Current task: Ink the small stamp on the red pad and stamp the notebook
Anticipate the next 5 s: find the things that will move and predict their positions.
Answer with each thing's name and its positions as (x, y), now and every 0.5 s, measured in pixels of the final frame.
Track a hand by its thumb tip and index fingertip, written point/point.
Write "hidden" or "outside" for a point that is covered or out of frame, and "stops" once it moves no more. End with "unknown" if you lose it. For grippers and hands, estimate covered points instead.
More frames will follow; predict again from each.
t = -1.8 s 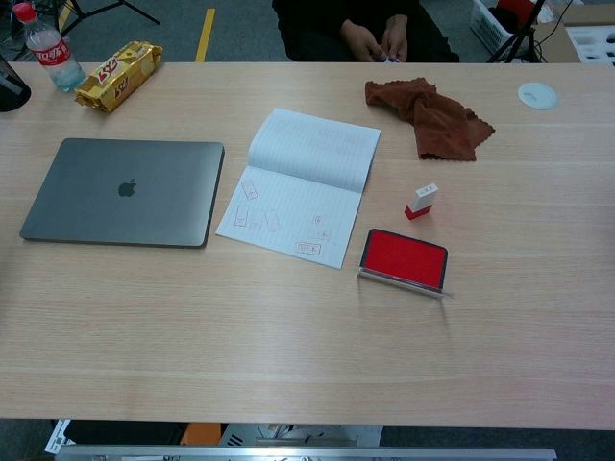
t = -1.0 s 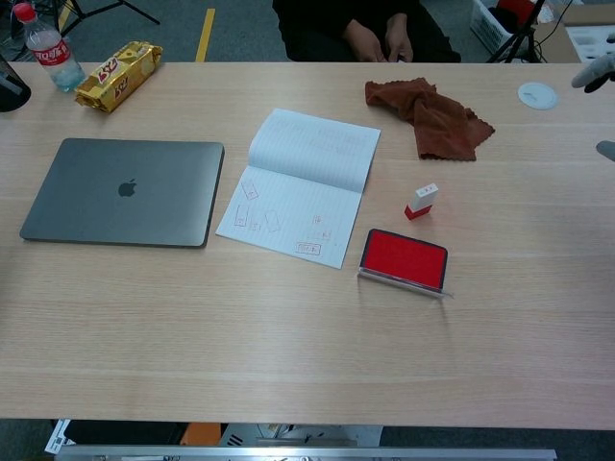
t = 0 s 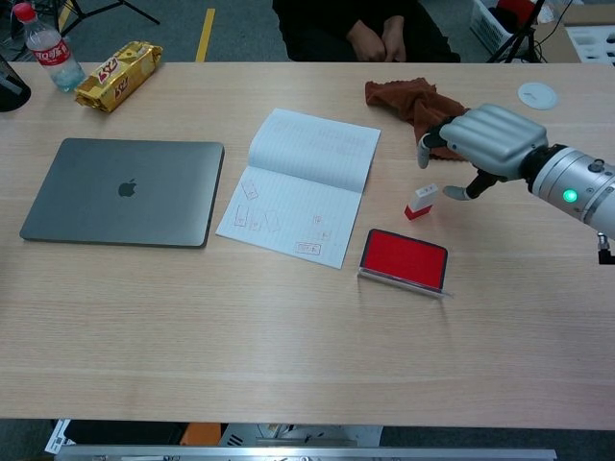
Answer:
small white and red stamp: (421, 202) (421, 202) (421, 202) (421, 202) (435, 199) (444, 221) (437, 242) (421, 247) (420, 249) (419, 244) (406, 201)
blue and white twist puzzle: hidden hidden (393, 66) hidden hidden hidden hidden (409, 44) (416, 43) (419, 39) (419, 38)
robot hand: (445, 191)/(423, 166) (435, 198)/(419, 178) (427, 202)/(419, 187) (426, 202)/(423, 191) (441, 201)/(439, 188) (450, 223)/(446, 210) (442, 242)/(435, 231) (426, 247)/(418, 236) (424, 251)/(416, 241) (424, 246)/(418, 236) (412, 201)/(406, 189)
human hand on the left: (383, 50)/(383, 60) (391, 49)/(385, 60) (394, 50)/(385, 61) outside outside outside outside outside (393, 36)/(394, 46) stops
human hand on the right: (389, 58)/(397, 61) (393, 54)/(400, 61) (396, 52)/(401, 61) (395, 55)/(392, 61) (394, 58)/(385, 61) (395, 57)/(385, 61) (395, 57)/(385, 61) (398, 28)/(392, 45) (402, 28)/(396, 44) stops

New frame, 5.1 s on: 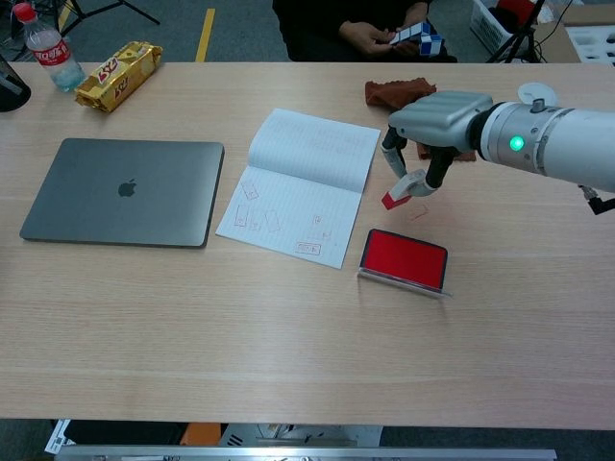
small white and red stamp: (403, 190) (370, 185) (351, 188) (343, 195) (341, 197) (340, 196) (341, 196) (327, 174) (319, 185) (318, 189) (317, 191)
blue and white twist puzzle: (419, 38) (417, 44) (413, 48) (408, 46) (406, 38) (407, 39) (409, 50) (406, 56) stops
robot hand: (409, 190)/(404, 178) (376, 184)/(369, 172) (357, 186)/(348, 174) (349, 192)/(339, 181) (345, 195)/(336, 184) (345, 196)/(335, 184) (346, 196)/(336, 184) (333, 174)/(324, 161) (325, 184)/(315, 173) (322, 188)/(313, 177) (320, 191)/(311, 179)
human hand on the left: (392, 37)/(394, 46) (392, 39)/(395, 48) (392, 40)/(393, 51) (387, 40)/(389, 51) (381, 39)/(387, 49) (385, 43)/(385, 53) (389, 44)/(386, 54) (385, 49)/(380, 57) (390, 43)/(388, 57) stops
human hand on the right: (405, 26)/(399, 42) (403, 30)/(400, 44) (401, 35)/(407, 44) (400, 32)/(414, 39) (400, 23)/(415, 32) (399, 26)/(416, 31) (396, 39)/(417, 43) stops

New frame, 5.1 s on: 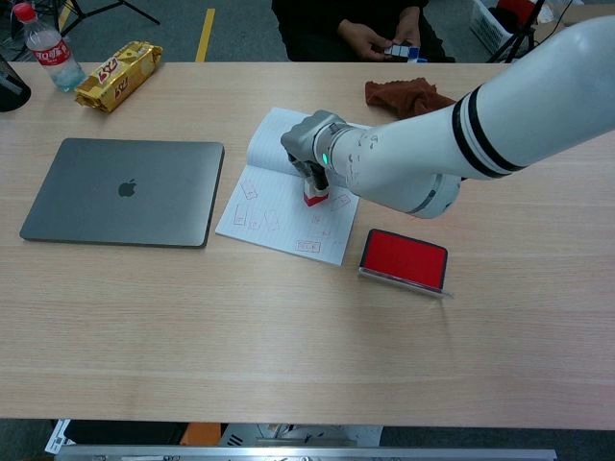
small white and red stamp: (316, 191) (315, 190) (311, 183) (307, 177) (297, 194) (289, 201) (294, 209) (307, 213) (306, 209) (290, 209) (291, 214)
blue and white twist puzzle: (406, 56) (401, 57) (400, 56) (398, 56) (396, 57) stops
robot hand: (319, 191)/(310, 180) (318, 192)/(309, 180) (315, 184)/(306, 171) (313, 178)/(303, 163) (303, 195)/(293, 180) (295, 202)/(285, 189) (298, 209)/(289, 196) (311, 214)/(301, 201) (312, 209)/(301, 195) (294, 209)/(284, 197) (294, 214)/(284, 202)
human hand on the right: (396, 42)/(414, 46) (398, 44)/(410, 50) (398, 43)/(409, 50) (394, 42)/(408, 50) (392, 43)/(407, 51) (390, 44)/(407, 54) (392, 46)/(407, 57) stops

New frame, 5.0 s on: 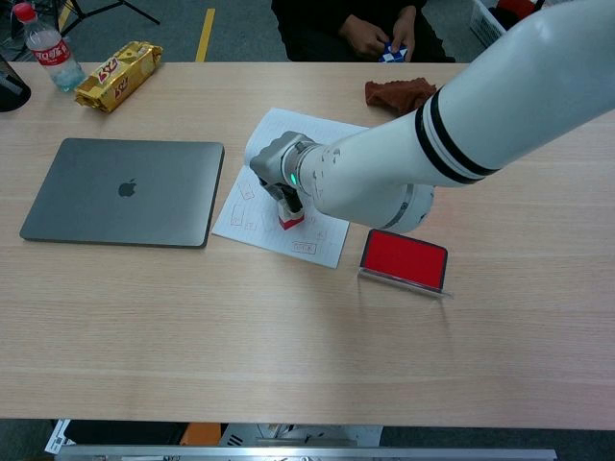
small white and red stamp: (291, 214) (288, 214) (286, 214) (286, 214) (305, 173) (368, 166) (390, 191) (397, 203) stops
blue and white twist puzzle: (393, 56) (393, 56) (393, 56) (393, 56) (393, 56) (392, 57) (419, 44) (424, 43) (424, 46) (455, 41) (503, 22)
robot hand: (294, 214)/(284, 202) (291, 215)/(282, 203) (290, 216)/(281, 204) (290, 215)/(281, 203) (310, 176)/(300, 160) (375, 168)/(366, 154) (398, 193)/(388, 180) (405, 207)/(394, 193) (404, 211)/(391, 196) (412, 200)/(392, 179) (470, 155)/(448, 127)
human hand on the left: (389, 40)/(384, 51) (389, 40)/(384, 51) (389, 40)/(384, 51) (389, 40)/(384, 51) (389, 40)/(384, 51) (389, 40)/(384, 51) (401, 53)/(392, 60) (410, 61)/(402, 66) (414, 58)/(409, 64) (412, 50)/(409, 59) (414, 28)/(409, 39)
human hand on the right: (394, 49)/(407, 59) (394, 49)/(407, 59) (394, 49)/(407, 59) (394, 49)/(407, 59) (394, 49)/(407, 59) (401, 51)/(407, 59) (429, 29)/(412, 45) (433, 26)/(411, 44) (433, 28)/(411, 45) (455, 25)/(438, 46) (489, 9)/(486, 39)

